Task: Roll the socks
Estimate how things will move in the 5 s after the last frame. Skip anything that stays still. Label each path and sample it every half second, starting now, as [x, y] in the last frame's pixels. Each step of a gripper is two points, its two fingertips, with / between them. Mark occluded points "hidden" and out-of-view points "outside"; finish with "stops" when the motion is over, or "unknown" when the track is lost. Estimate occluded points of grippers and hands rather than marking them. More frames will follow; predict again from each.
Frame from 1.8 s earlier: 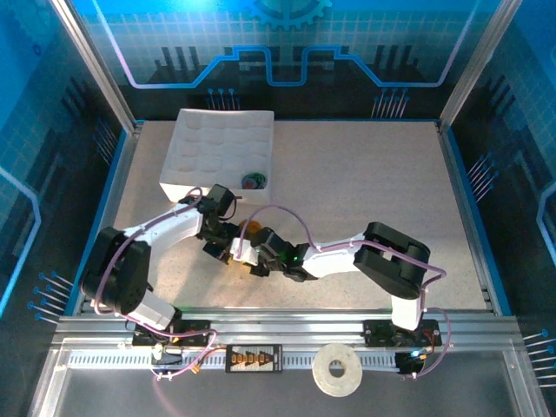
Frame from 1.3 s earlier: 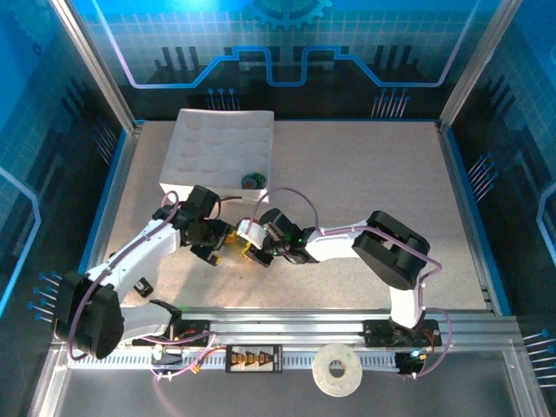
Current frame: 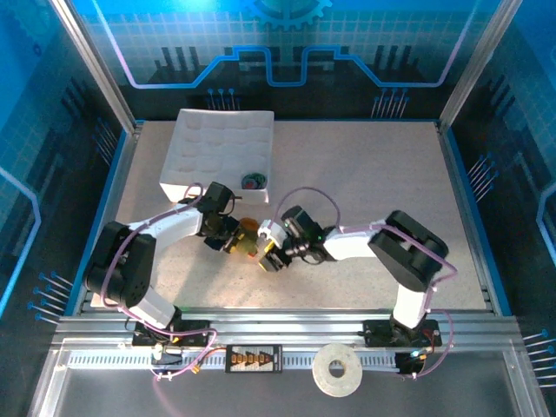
robot's left gripper: [233, 249]/[238, 242] [230, 257]/[236, 251] [227, 259]/[236, 248] [212, 256]/[225, 236] [224, 248]/[235, 229] [231, 246]/[237, 237] [232, 248]/[236, 244] [233, 247]/[236, 244] [223, 252]/[234, 236] [214, 258]/[227, 231] [222, 259]/[232, 230]
robot's right gripper: [261, 262]/[267, 251] [246, 270]/[249, 251] [242, 255]/[242, 254] [242, 250]/[242, 249] [247, 243]/[248, 243] [247, 244]/[248, 243] [260, 270]/[266, 253] [243, 258]/[246, 241] [241, 247]/[242, 246] stops

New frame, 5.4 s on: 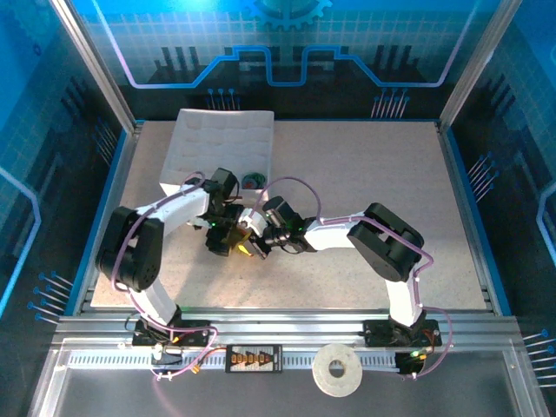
mustard and brown socks: [237, 236] [238, 237] [237, 228] [231, 205] [226, 182] [229, 176] [229, 183] [229, 185] stops
robot's left gripper: [229, 251]/[240, 224] [231, 252]/[243, 228] [231, 251]/[236, 243] [228, 229]/[231, 223] [215, 176]/[220, 171] [220, 165]/[227, 162] [221, 174]/[227, 171] [221, 180]/[228, 177] [217, 187]/[231, 180] [218, 187]/[231, 181] [215, 181]/[224, 176]
robot's right gripper: [244, 246]/[244, 246] [244, 247]/[244, 246] [244, 247]/[244, 246] [248, 237]/[256, 224] [284, 207]/[297, 194] [300, 206]/[314, 192] [305, 213]/[319, 199] [305, 214]/[319, 200] [303, 215]/[317, 201] stops

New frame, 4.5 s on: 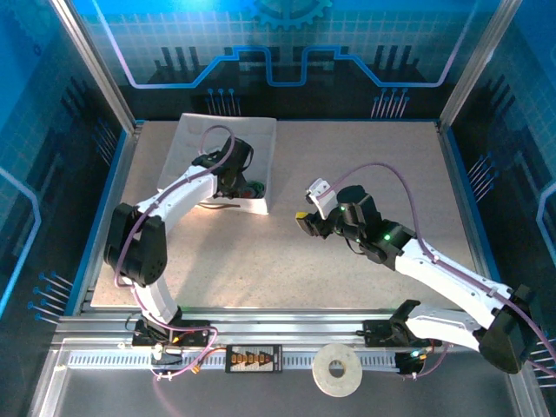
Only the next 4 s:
robot's left gripper: [218, 187]/[231, 181] [215, 181]/[224, 176] [224, 188]/[230, 185] [222, 183]/[225, 182] [216, 178]/[230, 167] [173, 208]/[199, 184] [160, 226]/[190, 215] [162, 212]/[190, 203] [174, 193]/[203, 190]
robot's right gripper: [300, 213]/[314, 200] [300, 214]/[312, 201] [300, 215]/[312, 203] [297, 217]/[309, 206] [298, 215]/[310, 204] [323, 193]/[354, 178] [357, 224]/[387, 215] [360, 203]/[389, 198] [356, 193]/[385, 188]

